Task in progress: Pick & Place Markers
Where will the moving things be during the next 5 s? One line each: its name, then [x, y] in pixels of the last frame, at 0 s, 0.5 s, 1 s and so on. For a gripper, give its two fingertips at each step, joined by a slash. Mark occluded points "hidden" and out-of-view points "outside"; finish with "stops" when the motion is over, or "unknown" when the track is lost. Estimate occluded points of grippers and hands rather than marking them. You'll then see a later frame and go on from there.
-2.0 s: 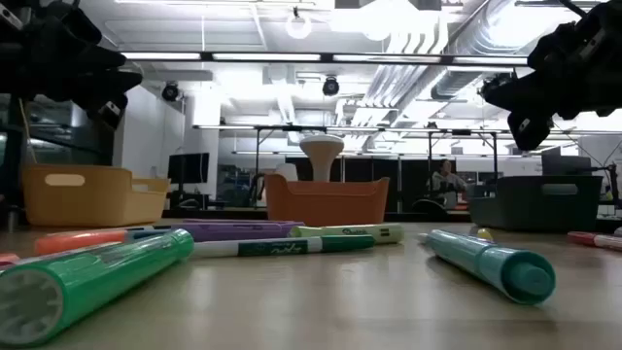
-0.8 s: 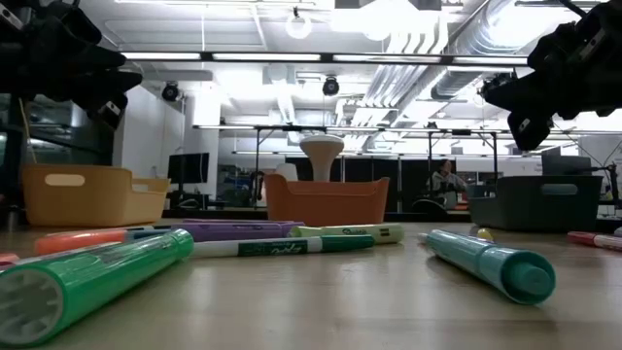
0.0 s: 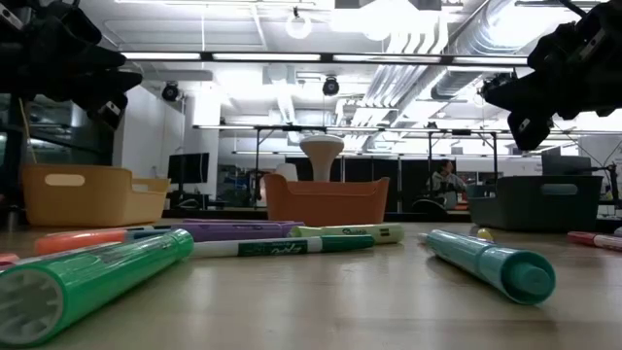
robot's right gripper: [487, 97]/[487, 97] [487, 97]/[487, 97] [487, 97]/[487, 97] [487, 97]/[487, 97] [486, 97]/[486, 97] [485, 98]/[485, 98] [478, 95]/[478, 95] [456, 119]/[456, 119] [467, 170]/[465, 170] [497, 209]/[465, 204] [508, 233]/[467, 226]

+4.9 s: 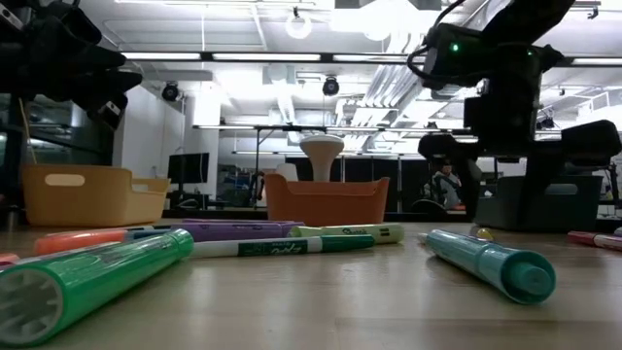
yellow highlighter: [481, 234] [481, 234] [483, 234] [486, 234] [488, 234] [472, 213] [458, 164] [468, 151] [488, 152] [502, 177] hidden
robot's right gripper: [512, 227]/[470, 221] [510, 249]/[472, 244] [511, 254]/[487, 251] [506, 253]/[500, 253] [506, 253]/[500, 253] [488, 224]/[483, 224] [456, 159]/[454, 159] [475, 153]/[476, 154] [484, 152]/[486, 153] [498, 180]/[501, 180] [513, 206]/[517, 207]

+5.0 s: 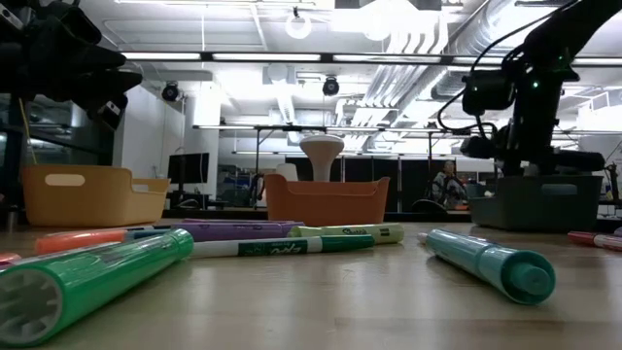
robot's right gripper: [513, 206]/[517, 207] [523, 215]/[531, 216] [510, 207]/[521, 207] [481, 156]/[500, 160] [489, 140]/[508, 149] [553, 175]/[580, 180] [572, 221]/[612, 224] [574, 233]/[614, 235] [583, 251]/[615, 252] [586, 263]/[604, 262] [589, 262]/[593, 262]

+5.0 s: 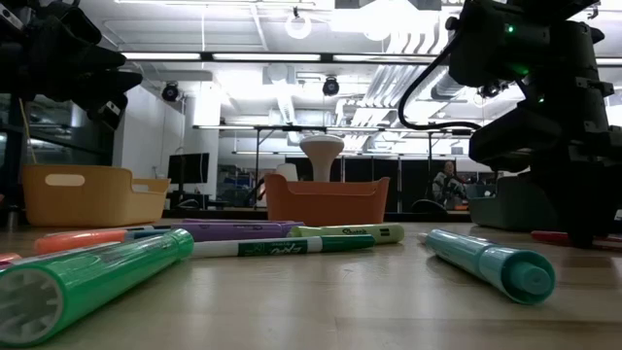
red marker: [594, 242] [540, 232] [445, 161] [388, 128] [363, 148] [348, 170] [340, 180] hidden hidden hidden hidden
robot's right gripper: [589, 262]/[593, 262] [509, 226]/[512, 226] [407, 146]/[409, 147] [373, 113]/[374, 113] [348, 145]/[348, 145] [329, 174]/[328, 173] [320, 186]/[319, 185] [325, 188]/[322, 185] [328, 182]/[326, 179] [335, 147]/[334, 145] [388, 130]/[396, 131]

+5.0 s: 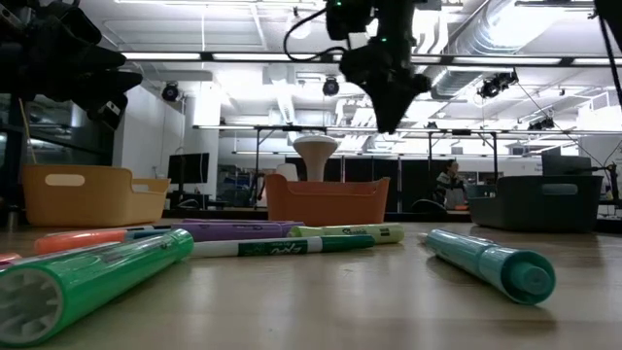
robot's right gripper: [388, 130]/[396, 131] [503, 156]/[517, 158] outside outside outside outside outside outside outside outside outside

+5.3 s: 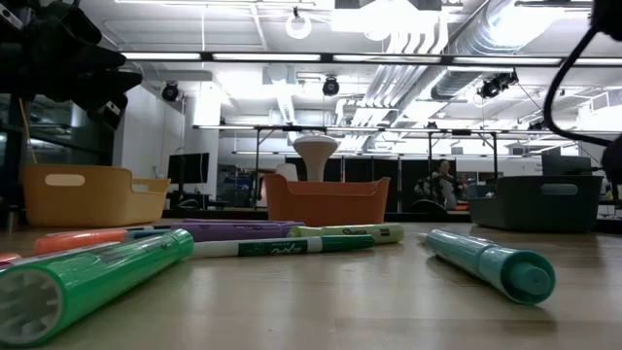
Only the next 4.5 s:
lavender highlighter: hidden hidden hidden hidden hidden hidden [582, 211] [498, 124] [418, 4] [398, 4]
robot's left gripper: [139, 63]/[123, 45] [139, 63]/[123, 45] [139, 63]/[123, 45] [139, 63]/[123, 45] [139, 63]/[123, 45] [139, 63]/[123, 45] [139, 63]/[123, 45] [139, 63]/[123, 45] [139, 63]/[123, 45] [137, 48]/[119, 30]
robot's right gripper: outside outside outside outside outside outside [562, 223]/[571, 224] [468, 125]/[473, 128] outside outside

